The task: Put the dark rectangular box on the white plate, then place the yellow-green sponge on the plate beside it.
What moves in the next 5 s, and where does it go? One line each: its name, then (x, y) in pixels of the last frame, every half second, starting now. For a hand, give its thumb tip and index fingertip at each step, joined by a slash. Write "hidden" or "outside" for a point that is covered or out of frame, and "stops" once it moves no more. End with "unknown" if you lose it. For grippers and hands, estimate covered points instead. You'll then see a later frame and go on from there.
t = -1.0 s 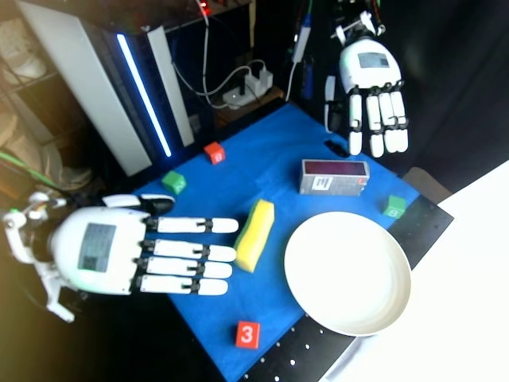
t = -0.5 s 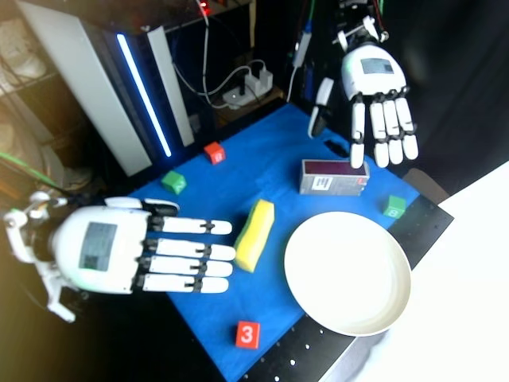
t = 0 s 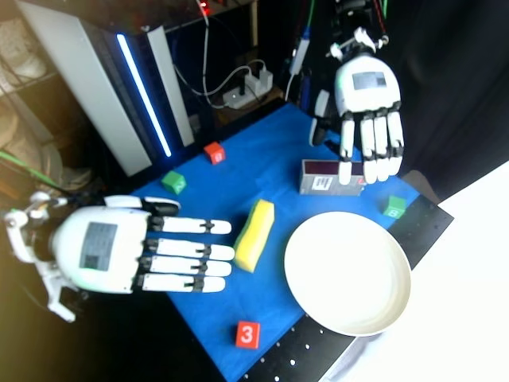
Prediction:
dark rectangular box: (334, 177) (331, 174) (334, 162) (367, 191) (378, 243) (361, 258) (356, 260) stops
yellow-green sponge: (254, 236) (254, 236) (254, 236) (254, 236) (254, 236) (254, 236) (254, 236) (254, 236) (254, 231) (280, 189) (308, 200)
left robot hand: (178, 208)/(231, 228) (180, 207)/(232, 226) (181, 206)/(233, 227) (186, 207)/(237, 227) (193, 205)/(245, 222) (201, 201)/(254, 215) (217, 201)/(275, 216) (230, 226)/(278, 248) (227, 228)/(272, 244) (258, 203)/(310, 204) (284, 213)/(339, 221)
right robot hand: (314, 145)/(344, 183) (323, 154)/(348, 190) (335, 141)/(350, 162) (365, 166)/(390, 188) (374, 220)/(406, 250) (361, 229)/(418, 273) (345, 201)/(420, 244) (319, 150)/(383, 169) (313, 152)/(367, 174) (317, 131)/(373, 138) (317, 131)/(376, 136)

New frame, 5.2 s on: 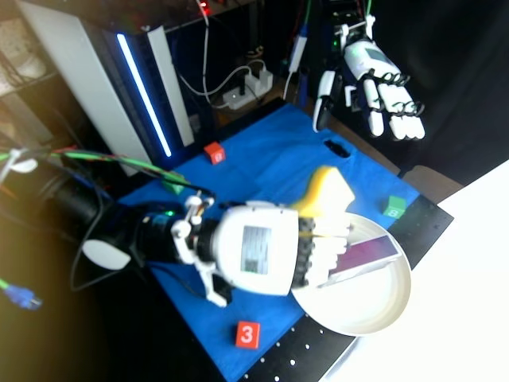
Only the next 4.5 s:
dark rectangular box: (356, 260) (364, 261) (372, 268) (368, 278) stops
yellow-green sponge: (320, 205) (317, 224) (318, 233) (319, 235) stops
left robot hand: (294, 216)/(350, 228) (292, 226)/(348, 247) (300, 223)/(355, 251) (295, 211)/(357, 240) (280, 194)/(350, 221) (254, 177)/(328, 197) (190, 161)/(244, 167) (151, 157)/(172, 175) (139, 150)/(142, 161) (125, 89)/(143, 61)
right robot hand: (317, 131)/(377, 135) (315, 131)/(374, 136) (312, 132)/(371, 138) (311, 130)/(371, 135) (310, 126)/(372, 129) (309, 118)/(374, 115) (303, 93)/(376, 73) (297, 72)/(375, 53) (309, 52)/(385, 27) outside

